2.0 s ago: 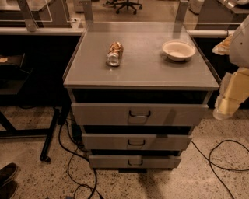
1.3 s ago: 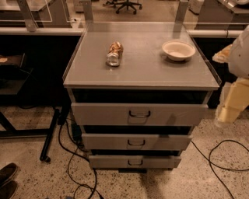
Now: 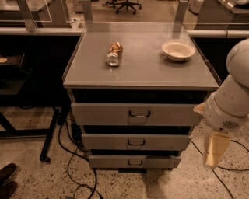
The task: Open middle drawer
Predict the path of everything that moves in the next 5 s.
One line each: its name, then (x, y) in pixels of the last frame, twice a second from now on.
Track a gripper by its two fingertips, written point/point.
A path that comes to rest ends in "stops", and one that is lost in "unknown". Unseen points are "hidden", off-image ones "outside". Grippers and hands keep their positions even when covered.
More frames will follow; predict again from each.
robot gripper: (194, 110)/(209, 166) (180, 129)/(195, 181) (171, 140)/(186, 189) (164, 147)/(179, 192) (162, 150)/(177, 193) (162, 148)/(171, 190) (161, 145)/(166, 184) (162, 143)/(165, 182) (162, 141)/(163, 179) (163, 139)/(160, 175) (163, 137)/(158, 171)

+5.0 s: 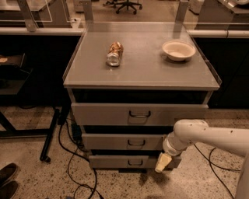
robot gripper: (163, 137)/(158, 171) (161, 135)/(155, 169) (159, 134)/(153, 167) (157, 133)/(151, 166) (156, 133)/(149, 169) (160, 139)/(155, 176) (163, 145)/(161, 182) (162, 141)/(157, 177) (158, 133)/(153, 169) (156, 130)/(151, 164) (152, 131)/(147, 163)

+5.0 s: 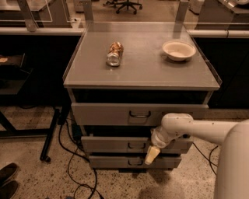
gray drawer with black handle: (136, 143) (136, 143) (136, 144) (136, 145) (137, 146) (137, 146) (137, 146) (137, 147) (137, 150) (137, 153) (137, 153)
robot gripper: (152, 131)/(147, 163) (153, 134)/(149, 168) (155, 136)/(152, 172) (158, 138)/(155, 175) (161, 140)/(159, 178) (157, 139)/(155, 175) (155, 140)/(153, 173) (154, 143)/(152, 166) (152, 149)/(153, 157) (153, 154)/(153, 163) (153, 154)/(153, 162)

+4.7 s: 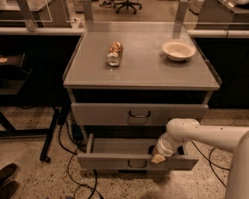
gray drawer with black handle: (137, 152) (137, 153) (137, 155) (137, 157) (137, 160) (137, 160) (137, 160) (137, 160) (137, 160) (137, 150) (137, 147)
robot gripper: (152, 153)/(153, 161) (153, 154)/(153, 162) (155, 156)/(155, 162) (157, 159)/(158, 163) (158, 163)/(159, 167) (163, 168)/(163, 173) (164, 170)/(165, 176) (165, 170)/(165, 178) (165, 170)/(164, 184) (169, 160)/(167, 191) (170, 152)/(165, 190)

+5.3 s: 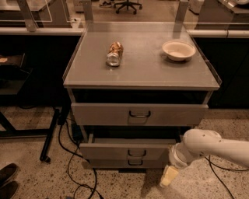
gray drawer with black handle: (137, 147) (137, 147) (137, 147) (137, 147) (137, 147) (137, 148) (137, 157) (137, 158) (137, 159) (137, 161) (137, 163)
robot gripper: (169, 147)/(162, 186) (167, 142)/(160, 179) (165, 140)/(158, 175) (162, 138)/(156, 173) (161, 140)/(155, 174) (161, 142)/(156, 176) (165, 154)/(160, 185) (168, 159)/(164, 191) (170, 164)/(167, 197) (174, 166)/(171, 197) (179, 171)/(177, 197)

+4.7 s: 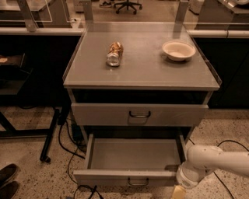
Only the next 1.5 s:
gray drawer with black handle: (137, 161) (137, 164) (137, 166) (137, 167)
robot gripper: (177, 169)/(175, 197) (180, 173)/(178, 197) (184, 176)/(182, 197) (186, 179)/(184, 197)

